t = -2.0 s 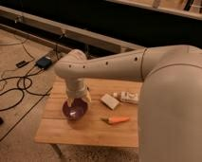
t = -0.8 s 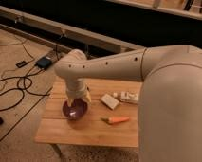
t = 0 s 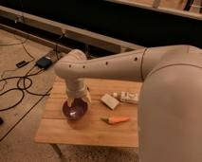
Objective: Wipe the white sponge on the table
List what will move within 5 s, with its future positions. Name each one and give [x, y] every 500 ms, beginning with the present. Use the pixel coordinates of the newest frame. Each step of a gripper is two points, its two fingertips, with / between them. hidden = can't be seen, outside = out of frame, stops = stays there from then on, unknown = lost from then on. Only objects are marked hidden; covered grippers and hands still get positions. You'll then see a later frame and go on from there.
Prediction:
robot's right gripper: [71, 107]/[90, 105] [71, 107]/[90, 105] [72, 107]/[91, 104] [80, 102]/[97, 99] [89, 98]/[105, 95] [93, 100]/[109, 98] [95, 102]/[110, 100] [96, 102]/[111, 101] [101, 102]/[107, 101] [102, 101]/[105, 101] [107, 103]/[110, 103]

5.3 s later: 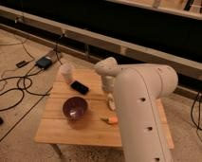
white sponge: [113, 102] hidden hidden [94, 99] [102, 101] [110, 104] [116, 104] hidden hidden [94, 97] [100, 99]
robot's right gripper: [110, 101]/[113, 100] [110, 94]/[113, 94] [99, 92]/[102, 91] [89, 98]/[92, 97] [94, 105]/[97, 104] [106, 105]/[109, 105] [113, 100]/[116, 100] [110, 92]/[113, 92] [99, 90]/[102, 89] [89, 94]/[92, 93] [94, 104]/[97, 103]

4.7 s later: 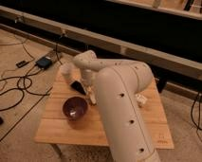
white sponge: [94, 97] [104, 100] [114, 102] hidden hidden [97, 99] [98, 106] [107, 109] hidden hidden hidden
robot's right gripper: [89, 97]/[92, 96] [99, 107]/[102, 106] [111, 101]/[114, 101] [110, 95]/[112, 95] [97, 93]/[100, 93] [89, 100]/[92, 100] [95, 109]/[98, 109] [107, 108]/[110, 107] [110, 98]/[113, 98] [102, 93]/[106, 92] [93, 92]/[107, 88]

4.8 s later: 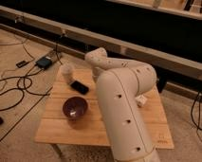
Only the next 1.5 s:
white sponge: hidden [104, 93] [100, 95] [100, 95]
robot's right gripper: [96, 92]/[106, 90] [90, 93]/[108, 89] [91, 95]/[109, 91] [91, 95]/[109, 91]

